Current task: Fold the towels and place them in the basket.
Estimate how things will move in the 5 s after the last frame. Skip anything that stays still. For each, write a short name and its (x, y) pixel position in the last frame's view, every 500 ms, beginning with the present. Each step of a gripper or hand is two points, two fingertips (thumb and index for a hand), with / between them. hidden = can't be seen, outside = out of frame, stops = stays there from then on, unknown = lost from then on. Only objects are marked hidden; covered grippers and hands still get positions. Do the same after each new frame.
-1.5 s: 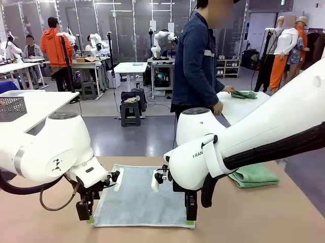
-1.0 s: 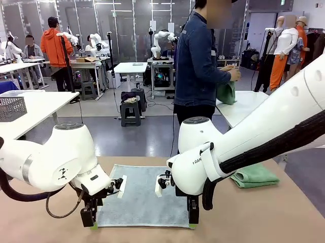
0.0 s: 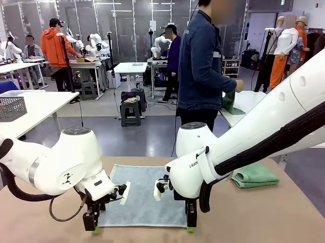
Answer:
light blue towel: (148, 195) (148, 195) (148, 195) (149, 194) (149, 194) (149, 194) (149, 192) (149, 186) (150, 182) (150, 180) (151, 179)
green towel: (231, 102) hidden hidden hidden (240, 108) (240, 108) (240, 108) hidden hidden hidden hidden
hand on the left: (241, 84)/(241, 90) (244, 91)/(244, 97) (247, 98)/(247, 104) (250, 105)/(250, 111) (236, 111)/(233, 117) (230, 112)/(226, 117) (229, 110)/(226, 115) outside outside outside outside
robot's left gripper: (97, 233)/(104, 213) (98, 229)/(104, 212) (99, 227)/(104, 212) (101, 222)/(103, 217) (102, 218)/(102, 218) (101, 220)/(102, 218) (102, 219)/(102, 218) (103, 194)/(104, 193) (110, 177)/(110, 176) (112, 166)/(113, 165) (118, 166)/(118, 165)
robot's right gripper: (190, 215)/(190, 231) (189, 214)/(189, 226) (190, 216)/(190, 226) (189, 222)/(189, 222) (189, 221)/(189, 222) (189, 219)/(189, 221) (189, 218)/(189, 220) (193, 195)/(193, 196) (189, 181)/(189, 182) (189, 173)/(189, 174) (190, 171)/(190, 171)

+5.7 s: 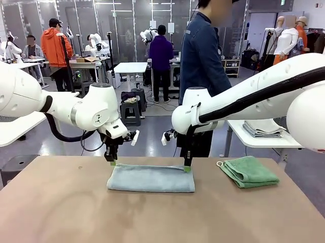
robot's left gripper: (113, 166)/(116, 159) (105, 159)/(111, 150) (89, 164)/(99, 149) (84, 165)/(93, 149) (78, 161)/(85, 145) (82, 163)/(88, 147) (85, 159)/(91, 144) (83, 157)/(89, 143) stops
robot's right gripper: (188, 164)/(187, 171) (194, 154)/(194, 164) (201, 158)/(201, 171) (202, 161)/(202, 174) (192, 160)/(180, 166) (186, 156)/(165, 150) (194, 161)/(173, 150) (194, 160)/(172, 151) (198, 165)/(176, 159) (201, 171)/(181, 168) (198, 177)/(179, 175)

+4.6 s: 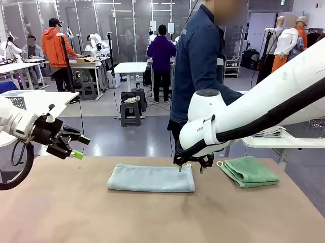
light blue towel: (151, 179) (151, 179) (151, 179) (151, 179) (153, 179) (166, 180) (165, 179) (159, 178) (154, 178) stops
hand on the left: outside outside outside outside outside (194, 146)/(192, 149) (208, 145)/(205, 149) (225, 144)/(222, 149) (241, 142)/(238, 147) (252, 134)/(252, 139) (263, 126)/(265, 131)
hand on the right: outside outside outside (231, 99)/(235, 101) (248, 94)/(253, 94) outside outside outside outside outside outside
robot's right gripper: (201, 172)/(181, 169) (197, 178)/(178, 176) (195, 180)/(179, 178) (190, 180)/(184, 180) (186, 180)/(186, 180) (198, 179)/(197, 179) (202, 168)/(201, 168) (168, 161)/(166, 161) (147, 166)/(146, 166) (148, 167)/(138, 167) (159, 168)/(140, 166)

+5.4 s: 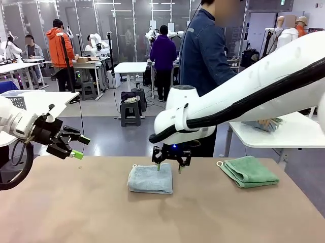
light blue towel: (151, 179) (151, 179) (151, 179) (151, 179) (151, 179) (151, 179) (150, 179) (149, 179) (162, 176) (183, 172) (203, 167)
hand on the left: (272, 120)/(276, 125) (265, 104)/(268, 108) (258, 87)/(261, 91) outside outside (252, 85)/(255, 89) outside outside outside (171, 135)/(167, 138) (165, 135)/(162, 139)
hand on the right: outside outside (231, 89)/(235, 91) (227, 90)/(232, 92) (227, 91)/(232, 92) (226, 93)/(231, 94) (226, 93)/(231, 93) (226, 93)/(231, 92) outside outside outside
robot's right gripper: (179, 172)/(159, 169) (179, 177)/(162, 173) (177, 180)/(160, 175) (176, 180)/(159, 175) (176, 180)/(159, 175) (170, 182)/(161, 179) (164, 181)/(163, 181) (163, 177)/(161, 176) (162, 179)/(161, 178) (191, 166)/(189, 166) (224, 156)/(223, 155)

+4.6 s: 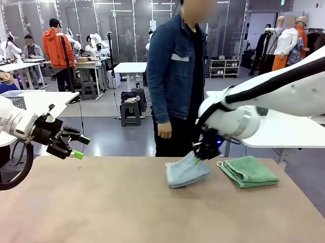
light blue towel: (187, 171) (207, 166) (227, 161) (247, 156) (252, 171) stops
hand on the left: (171, 135)/(167, 138) (164, 135)/(161, 139) (157, 136)/(155, 139) (151, 136)/(149, 140) (161, 135)/(159, 139) (163, 134)/(161, 138) (155, 134)/(153, 138) (147, 135)/(145, 140) (138, 137)/(137, 141) (132, 140)/(130, 144) (141, 145)/(140, 149)
hand on the right: outside outside outside (204, 133)/(206, 135) (212, 134)/(214, 137) (214, 137)/(216, 140) (208, 136)/(210, 139) (198, 136)/(201, 138) (190, 135)/(193, 138) (186, 134)/(189, 136) (231, 140)/(237, 144)
robot's right gripper: (199, 163)/(198, 162) (228, 154)/(227, 154) (246, 146)/(244, 145) (258, 148)/(252, 146) (269, 151)/(256, 149) (286, 148)/(267, 148) outside/(297, 117) outside/(308, 111) stops

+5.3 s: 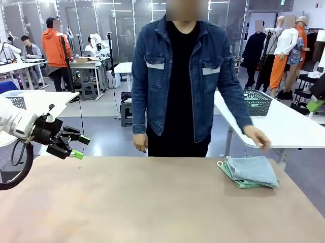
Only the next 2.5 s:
light blue towel: (252, 171) (251, 170) (243, 150) (235, 110) (250, 86) (251, 98)
green towel with loop: (250, 172) (248, 173) (240, 158) (234, 115) (249, 92) (251, 103)
hand on the left: (147, 148)/(145, 152) (154, 149)/(153, 153) (153, 156)/(150, 159) (176, 158)/(173, 162) (200, 149)/(191, 153) (212, 133)/(204, 137)
hand on the right: (258, 144)/(265, 149) (257, 169)/(274, 173) (246, 141)/(255, 140) (234, 103)/(231, 104) (246, 80)/(243, 85) (247, 96)/(246, 99)

